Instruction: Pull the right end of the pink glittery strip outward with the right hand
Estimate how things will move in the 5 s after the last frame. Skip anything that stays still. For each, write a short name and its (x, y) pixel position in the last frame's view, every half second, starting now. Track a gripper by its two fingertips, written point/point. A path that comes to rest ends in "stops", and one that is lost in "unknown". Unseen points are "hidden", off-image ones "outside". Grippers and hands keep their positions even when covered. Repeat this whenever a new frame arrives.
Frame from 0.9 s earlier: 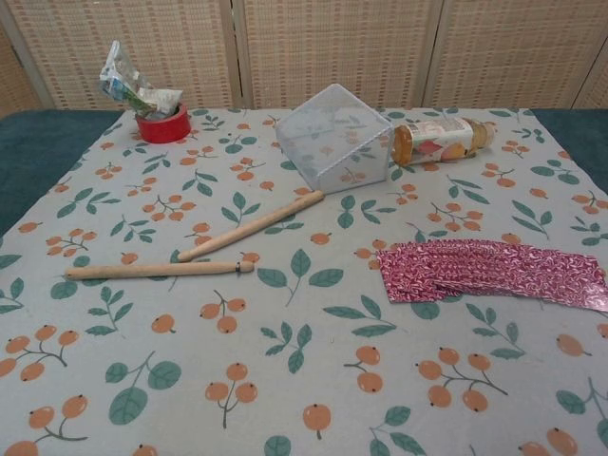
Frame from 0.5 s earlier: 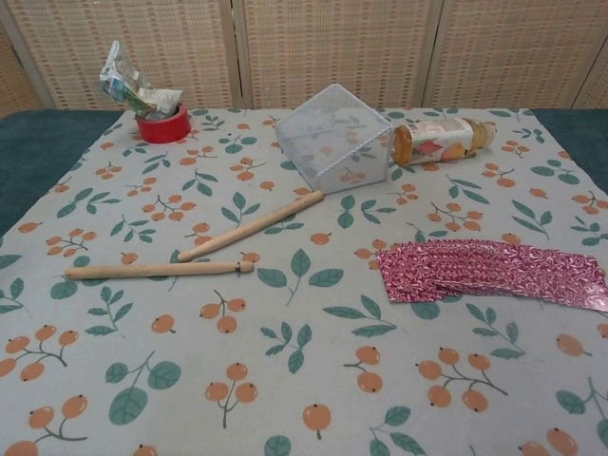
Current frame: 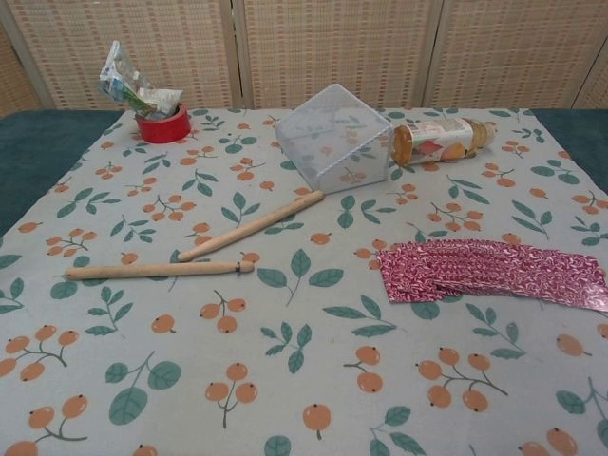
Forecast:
orange-tipped gripper: outside (587, 231)/(606, 249) (580, 247)/(606, 265) (574, 262)/(606, 279) (566, 274)/(579, 281) (568, 276)/(573, 280) outside outside (593, 249)/(606, 273) (569, 260)/(606, 283) (574, 278)/(600, 291)

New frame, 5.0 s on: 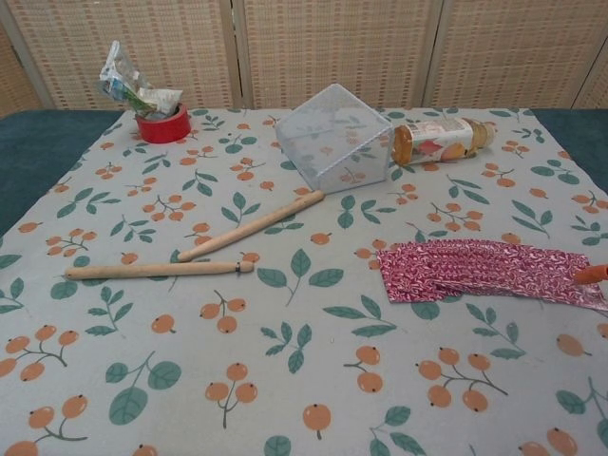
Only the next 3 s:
orange-tipped gripper: (574, 278)/(600, 291) (579, 279)/(586, 285) outside outside outside outside outside

